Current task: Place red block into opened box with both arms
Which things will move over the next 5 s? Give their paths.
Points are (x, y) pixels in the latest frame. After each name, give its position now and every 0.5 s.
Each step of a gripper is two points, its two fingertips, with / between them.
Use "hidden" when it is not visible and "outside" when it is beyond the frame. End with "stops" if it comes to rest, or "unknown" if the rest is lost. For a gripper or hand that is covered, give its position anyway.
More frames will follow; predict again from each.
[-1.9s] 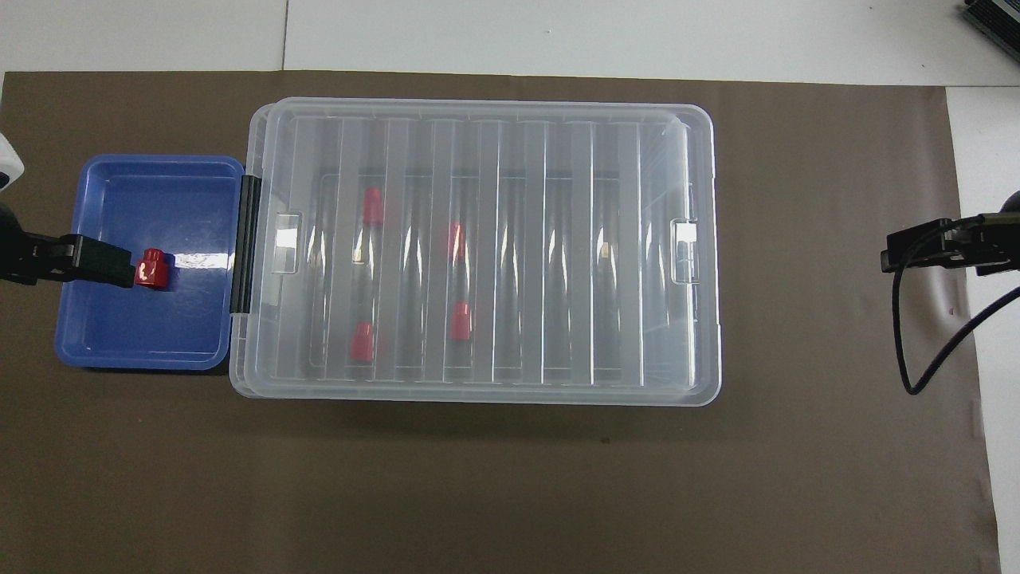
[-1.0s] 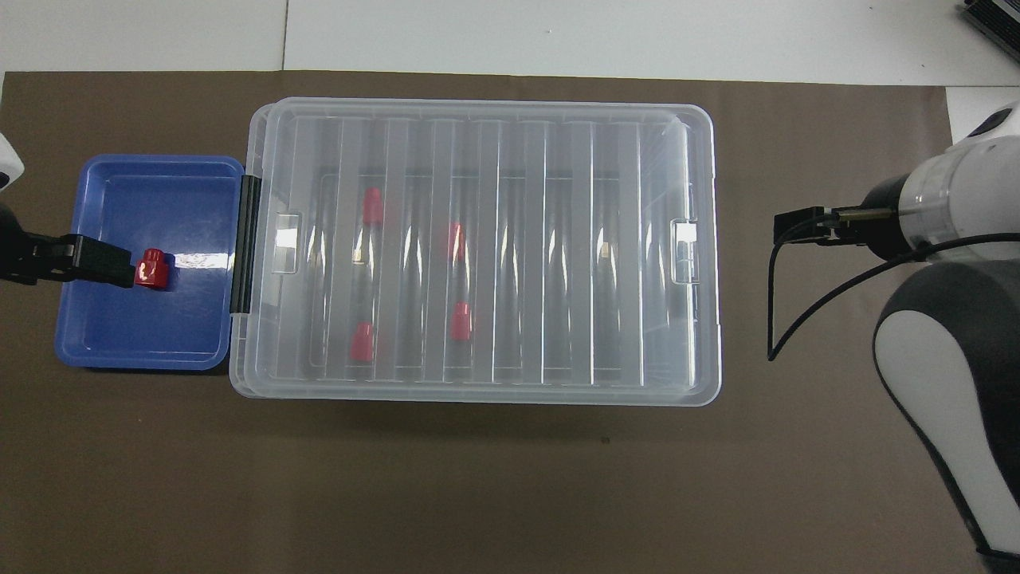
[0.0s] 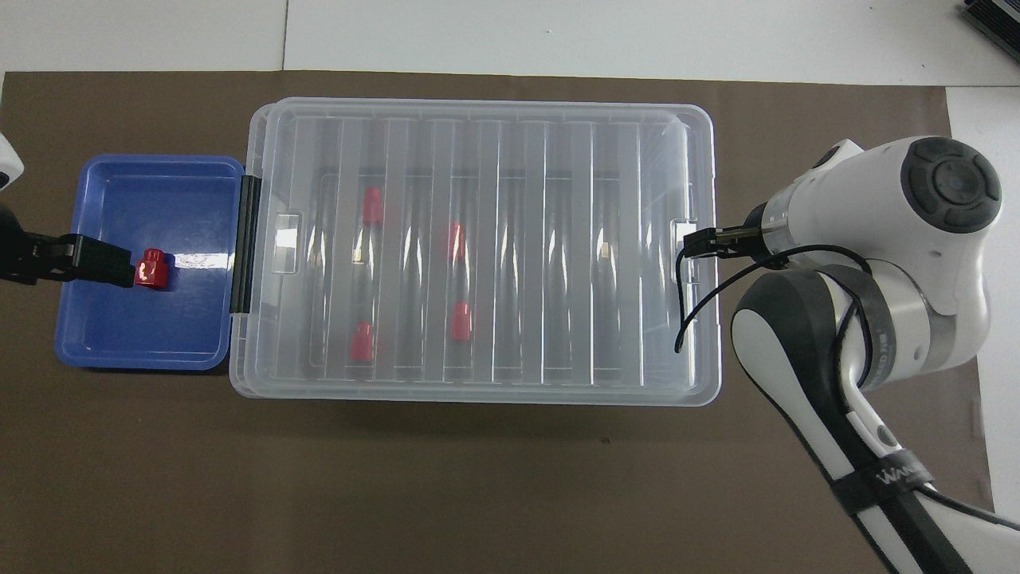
clear plastic box lid: (484, 250) (500, 250) (533, 250) (555, 250) (569, 250) (585, 251) (603, 252) (613, 253) (624, 254) (630, 254) (637, 254)
robot's left gripper: (123, 274)/(32, 273) (123, 274)/(32, 273) (123, 274)/(32, 273) (124, 274)/(32, 273) (124, 274)/(32, 273) (121, 274)/(30, 274) (95, 271)/(2, 273) (45, 262)/outside (90, 262)/(14, 272) (132, 249)/(67, 258) (176, 265)/(118, 269)
robot's right gripper: (761, 245)/(697, 248) (779, 241)/(713, 246) (812, 238)/(745, 241) (834, 242)/(766, 243) (846, 245)/(778, 245) (865, 248)/(796, 249) (881, 251)/(812, 251) (892, 256)/(822, 255) (910, 264)/(838, 261) (918, 267)/(845, 263) (924, 269)/(851, 264)

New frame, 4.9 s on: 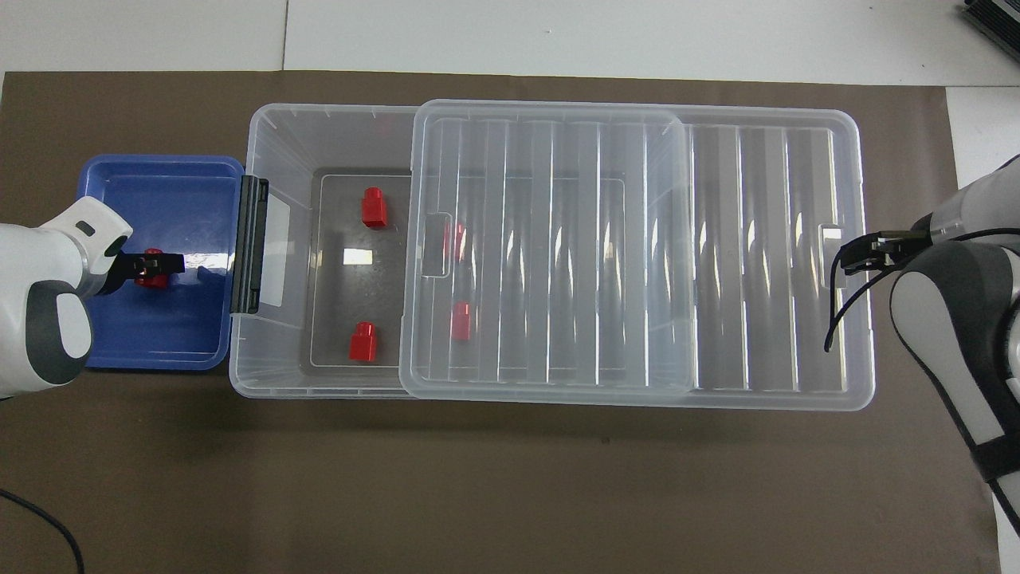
red block: (151, 269) (151, 269) (154, 268) (119, 245) (173, 209) (269, 214) (321, 239) (343, 256) (351, 263) stops
robot's left gripper: (174, 262)/(116, 268) (176, 269)/(120, 270) (165, 271)/(144, 271) (134, 241)/(111, 246) (158, 191)/(135, 206) (293, 194)/(271, 208) (329, 227)/(308, 237) (354, 246)/(335, 254) (361, 260)/(342, 267) (374, 246)/(327, 270) (359, 227)/(304, 258)
robot's right gripper: (923, 269)/(851, 265) (941, 252)/(864, 246) (997, 276)/(910, 266) (1000, 281)/(912, 272) (999, 282)/(911, 273) (988, 282)/(900, 274) (992, 283)/(904, 274) stops

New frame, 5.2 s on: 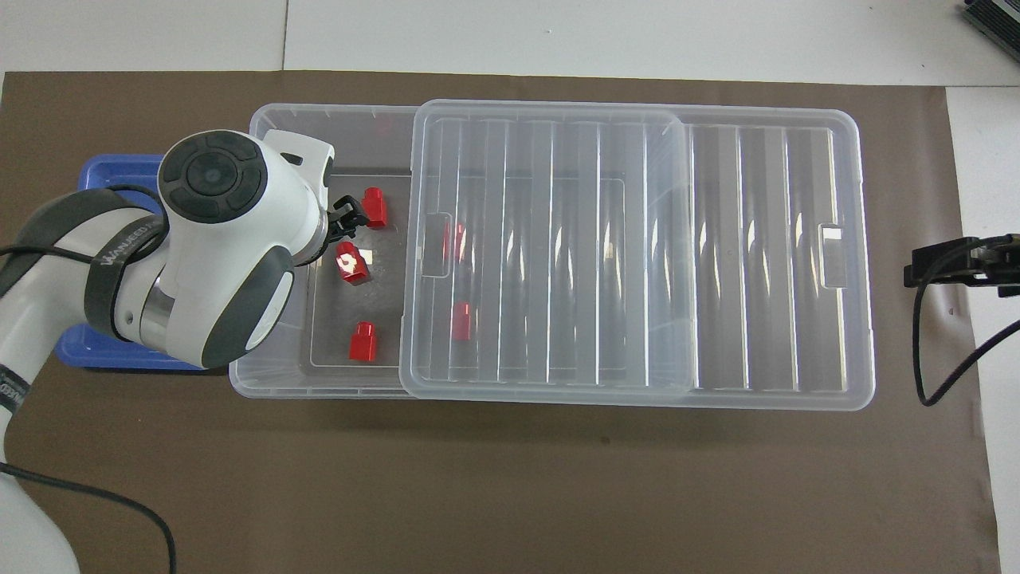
robot's left gripper: (345, 229)/(288, 262) (247, 214)/(173, 246) (112, 249)/(16, 262) (91, 263)/outside (73, 265)/outside (98, 272)/(7, 282) (99, 268)/(6, 278) (100, 268)/(6, 277) (99, 268)/(5, 277) (105, 268)/(12, 276) (108, 267)/(15, 276)
robot's right gripper: (999, 284)/(911, 275) (999, 284)/(911, 275) (999, 284)/(911, 275) (999, 284)/(911, 275) (999, 284)/(911, 275) (999, 284)/(911, 275) (1014, 274)/(927, 270) (996, 252)/(948, 255) (918, 241)/(917, 241) (883, 240)/(882, 240) (864, 238)/(864, 239)

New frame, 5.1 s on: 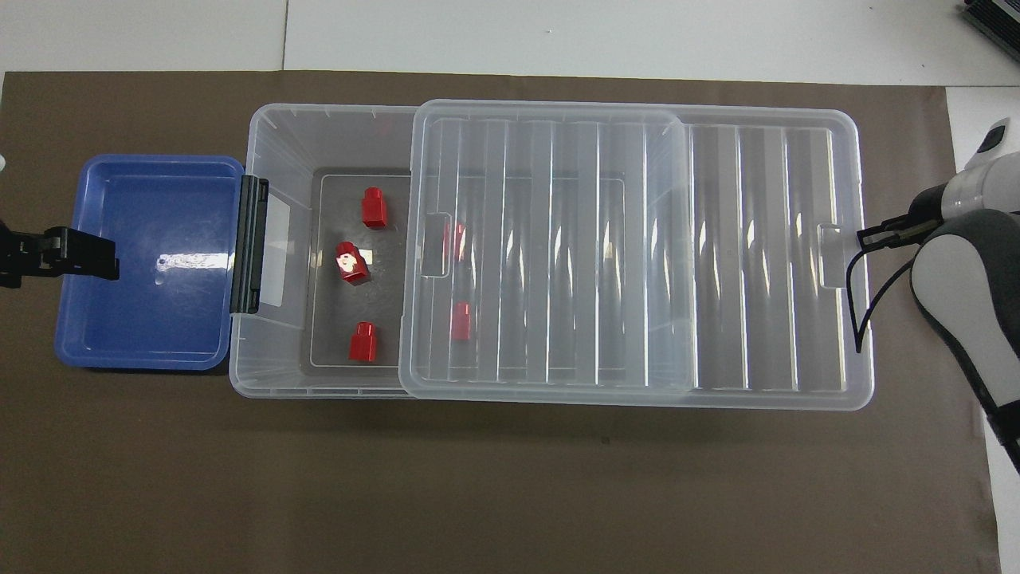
clear plastic box lid: (637, 254) (605, 253) (568, 252) (536, 252) (513, 252) (495, 252) (490, 252) (486, 250) stops
robot's right gripper: (862, 238)/(861, 238) (835, 234)/(834, 235) (797, 233)/(797, 233) (766, 233)/(765, 233) (733, 233)/(733, 233) (726, 233)/(726, 233) (722, 234)/(721, 234) (719, 235)/(718, 235) (714, 236)/(714, 236) (712, 236)/(712, 236) (789, 232)/(784, 233)

